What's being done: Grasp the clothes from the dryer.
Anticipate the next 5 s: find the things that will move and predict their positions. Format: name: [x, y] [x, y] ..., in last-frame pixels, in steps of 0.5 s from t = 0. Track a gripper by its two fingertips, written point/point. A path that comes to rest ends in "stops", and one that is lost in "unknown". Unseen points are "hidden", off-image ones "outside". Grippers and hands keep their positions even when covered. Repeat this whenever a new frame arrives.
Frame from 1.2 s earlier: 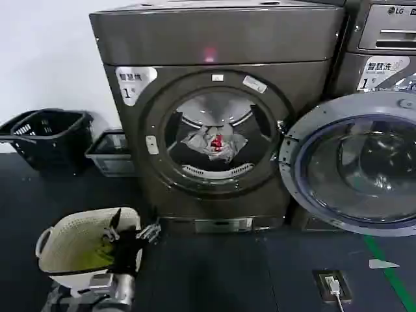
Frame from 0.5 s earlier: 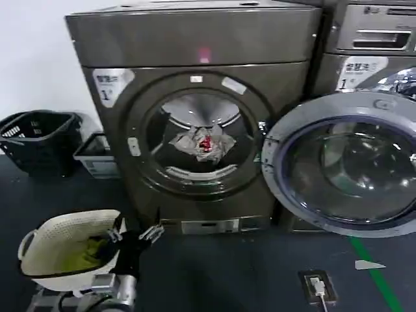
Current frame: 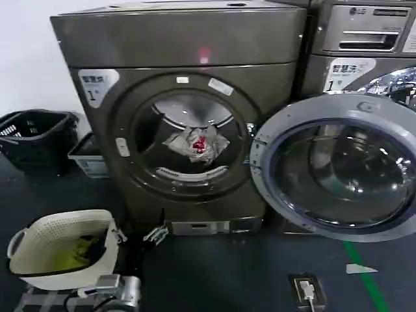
gray garment with red print: [197, 144] [187, 145] [181, 146] [180, 150] [179, 158] [178, 167] [175, 180] [172, 200] [168, 220] hidden hidden
robot's left gripper: [138, 206]/[164, 205] [136, 206]/[163, 205] [134, 204]/[161, 203] [136, 201]/[162, 200] [135, 200]/[162, 200] [139, 198]/[165, 198] [142, 191]/[168, 191] [142, 191]/[168, 191] [142, 190]/[168, 190] [143, 186]/[168, 185] [154, 154]/[176, 152]

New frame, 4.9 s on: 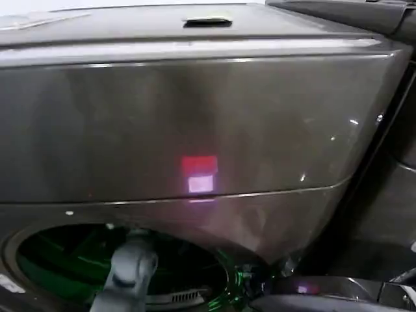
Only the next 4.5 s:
robot's left gripper: [152, 161]/[174, 159] [160, 138]/[180, 136] [190, 142]/[205, 151] [190, 169]/[192, 186] [176, 185]/[173, 202] [172, 201]/[172, 201] [180, 196]/[180, 196] [203, 163]/[203, 163] [169, 145]/[169, 145] [151, 151]/[151, 151]

